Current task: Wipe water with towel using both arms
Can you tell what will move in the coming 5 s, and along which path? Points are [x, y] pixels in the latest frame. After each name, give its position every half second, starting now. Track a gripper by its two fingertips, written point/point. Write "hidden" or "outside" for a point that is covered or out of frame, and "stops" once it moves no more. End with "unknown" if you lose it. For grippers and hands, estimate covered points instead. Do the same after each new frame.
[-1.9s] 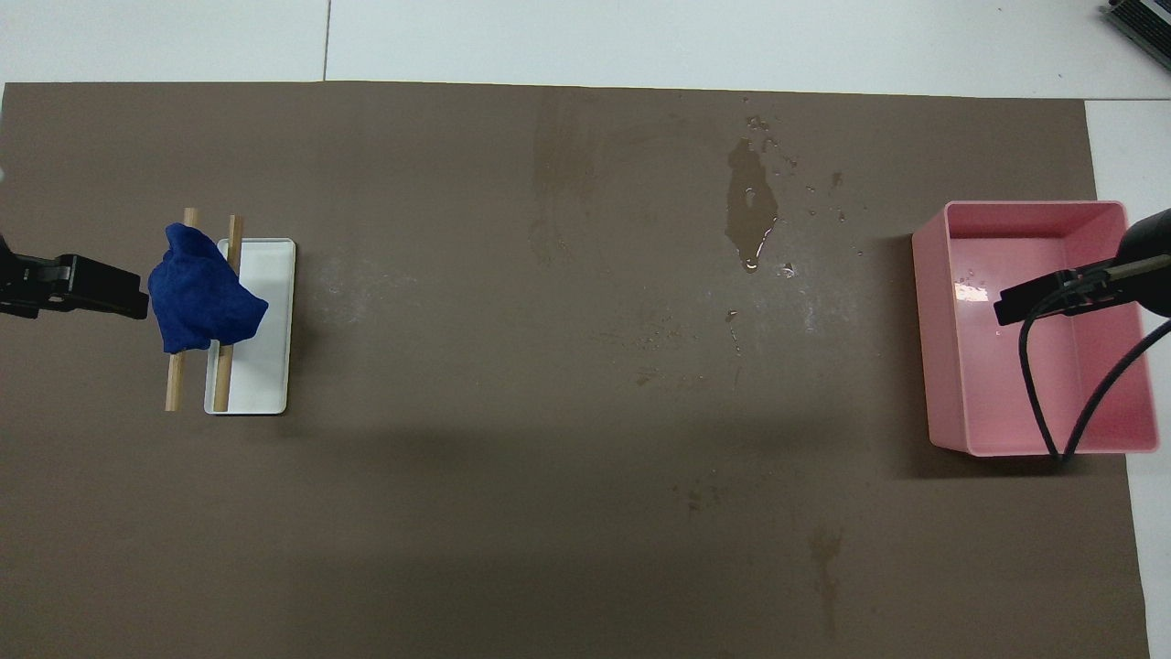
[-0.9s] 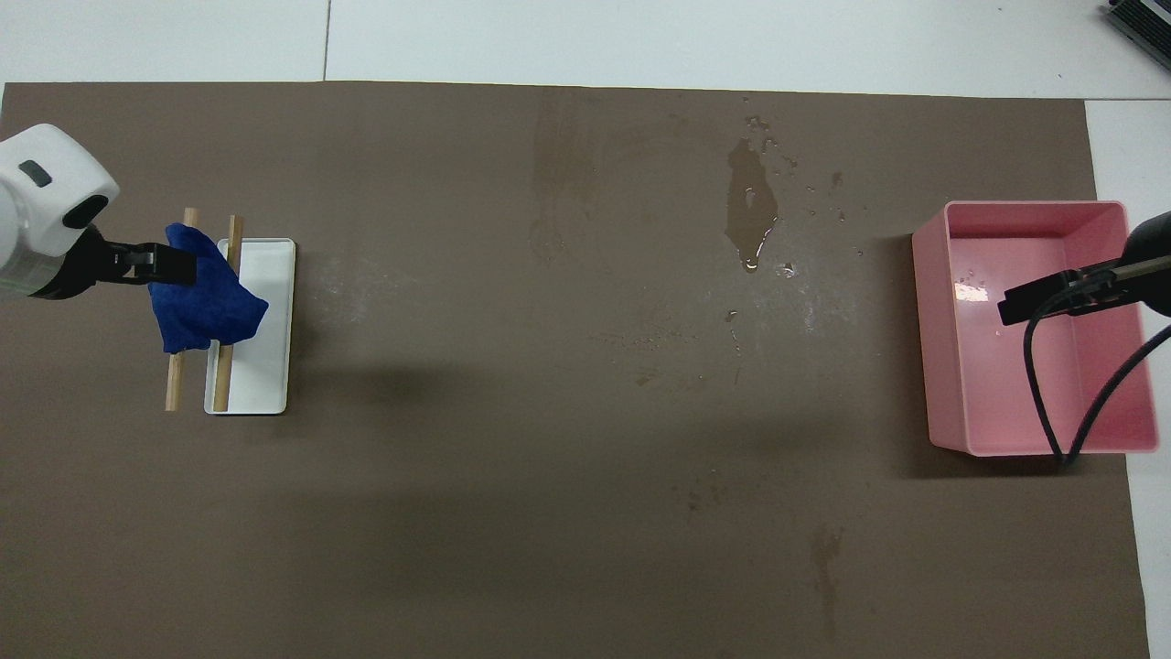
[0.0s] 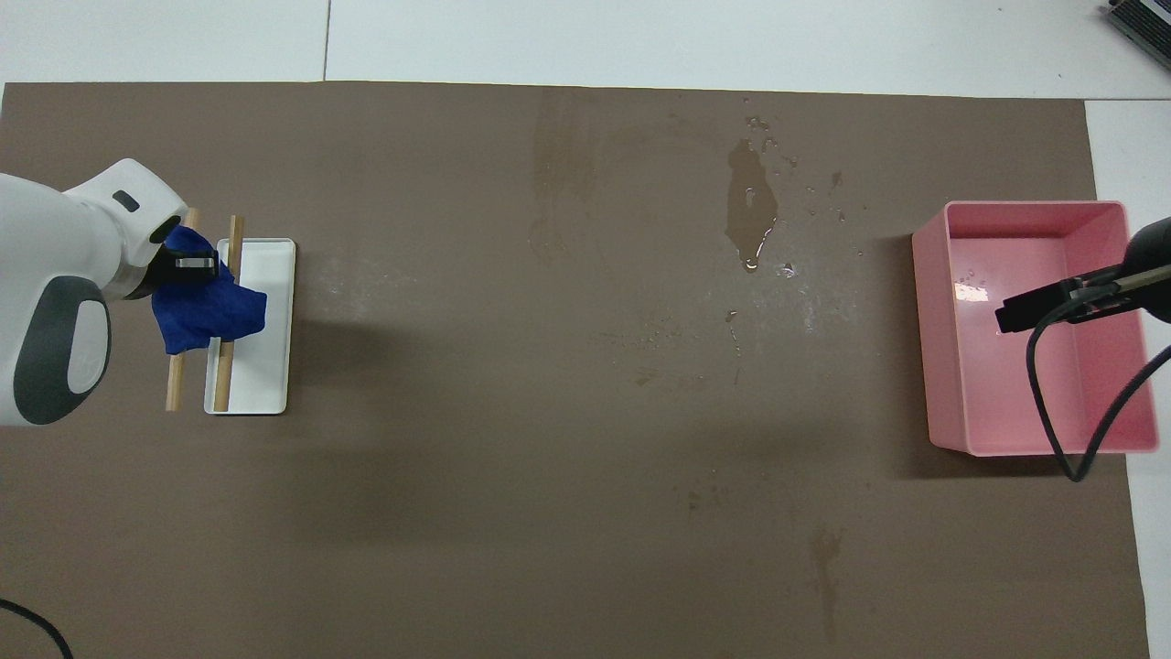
blue towel: [205, 295] [215, 311] [354, 296] [500, 277] [585, 276] [598, 299] [610, 318] [616, 301] [618, 297] [612, 324] [733, 329]
robot's left gripper: [206, 270]/[164, 272] [217, 280]/[205, 284] [328, 263]/[324, 276] [457, 248]/[457, 263] [575, 244]/[577, 259] [579, 269]/[581, 284] [592, 296]/[593, 311] [603, 281]/[605, 296] [607, 273]/[610, 290] [530, 207]/[531, 293] [424, 223]/[365, 284]
robot's right gripper: [1098, 300]/[1006, 320] [1005, 310]/[922, 283] [869, 284]/[825, 207] [710, 287]/[705, 195] [634, 345]/[625, 256] [620, 359]/[609, 272] [626, 344]/[617, 255] [620, 314]/[616, 269] [626, 295]/[625, 274] [619, 322]/[613, 303] [747, 321]/[733, 314]

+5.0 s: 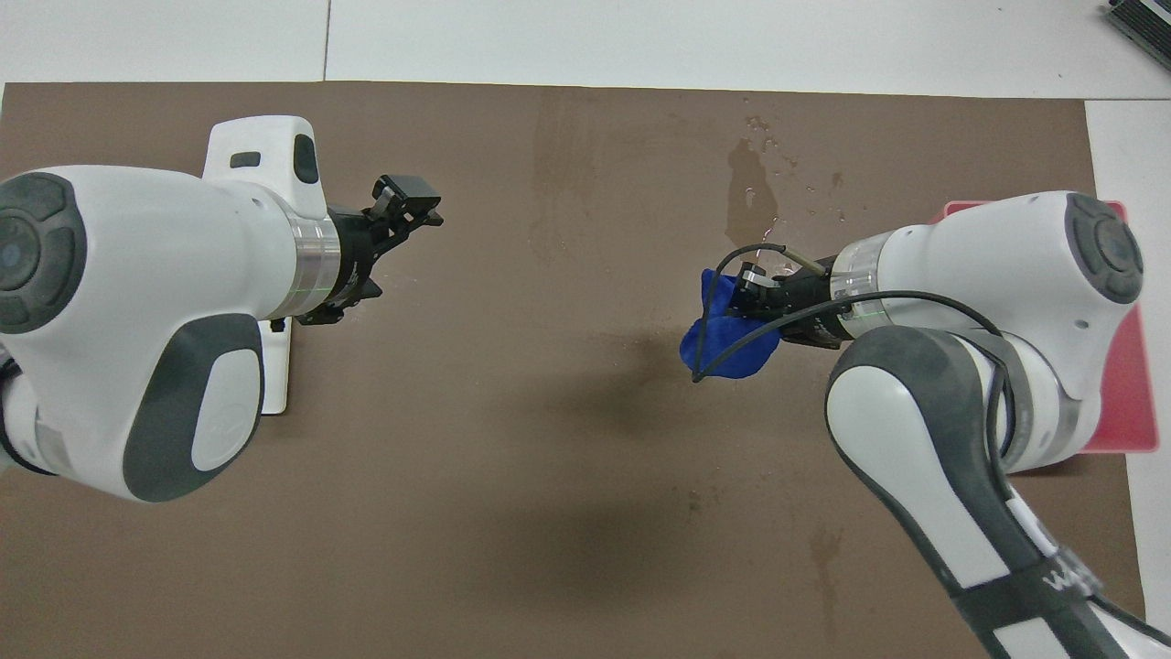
blue towel: [732, 331] [744, 289] [756, 248] [756, 215] [754, 198] [754, 198] [754, 196] [748, 185] [747, 180] [747, 169] [747, 157]
robot's left gripper: [430, 217]/[376, 282] [283, 277]/[197, 280] [173, 302]/[83, 291] [157, 320]/[61, 305] stops
robot's right gripper: [740, 323]/[726, 314] [780, 292]/[766, 291] [762, 238]/[748, 237] [764, 202]/[751, 201] [761, 189]/[748, 188] [761, 188]/[748, 187] [761, 188]/[747, 187] [754, 174]/[740, 173] [752, 171]/[739, 170] [755, 161]/[742, 161] [755, 144]/[742, 145]

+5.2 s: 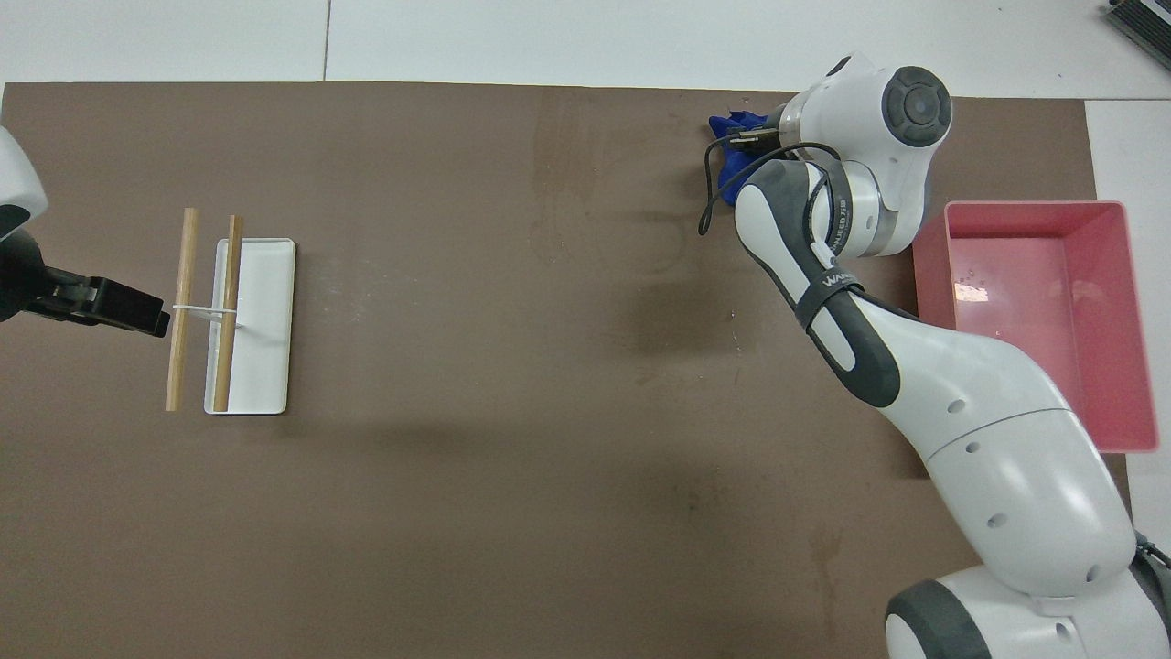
blue towel: [747, 154] [741, 152] [737, 150] [739, 154] [740, 185] [751, 252] [785, 323] [900, 340] [1081, 312] [1095, 309] [1008, 339]
robot's right gripper: [754, 144]/[741, 144] [748, 142]/[735, 143] [743, 140]/[730, 140] [745, 145]/[732, 145] [748, 191]/[735, 191] [768, 280]/[755, 280] [803, 322]/[789, 323] [939, 324]/[922, 329] [1113, 298]/[1095, 307] [1090, 311]/[1075, 319] [1118, 294]/[1063, 323]

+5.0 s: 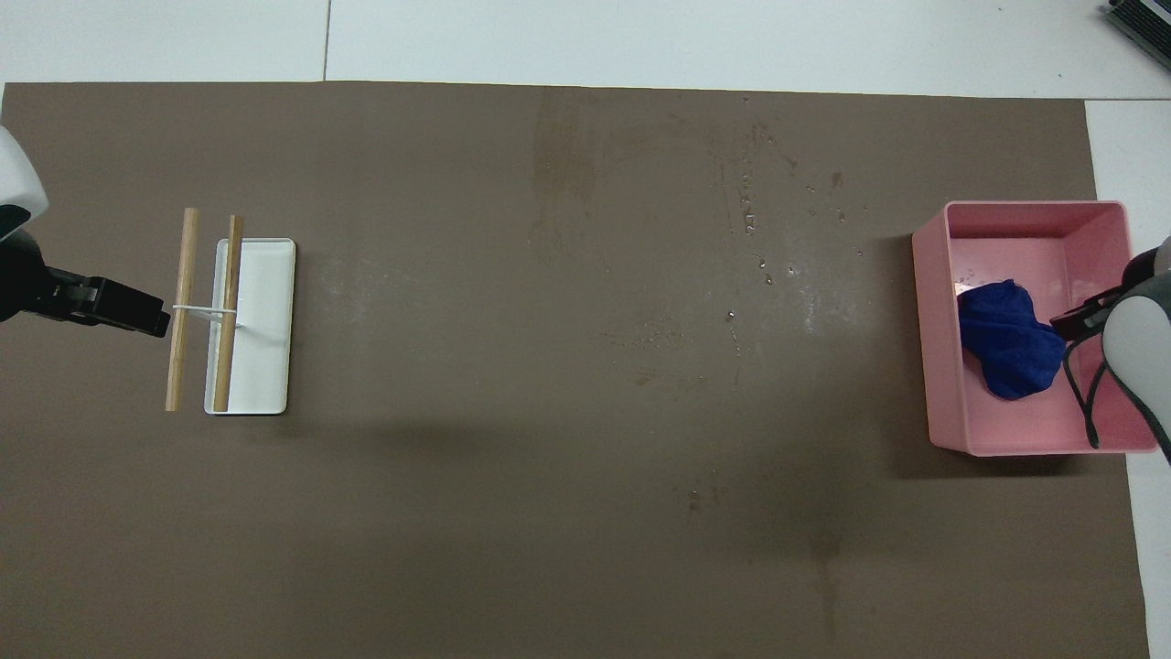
robot's right gripper: [1114, 297]/[1063, 324] outside/[1107, 293] [1164, 273]/[1066, 291] [1127, 335]/[1026, 344] [1153, 328]/[1051, 333] [1150, 318]/[1048, 324] [1148, 297]/[1048, 301] [1161, 296]/[1061, 298] [1166, 294]/[1065, 295] outside/[1084, 299] outside/[1080, 301]

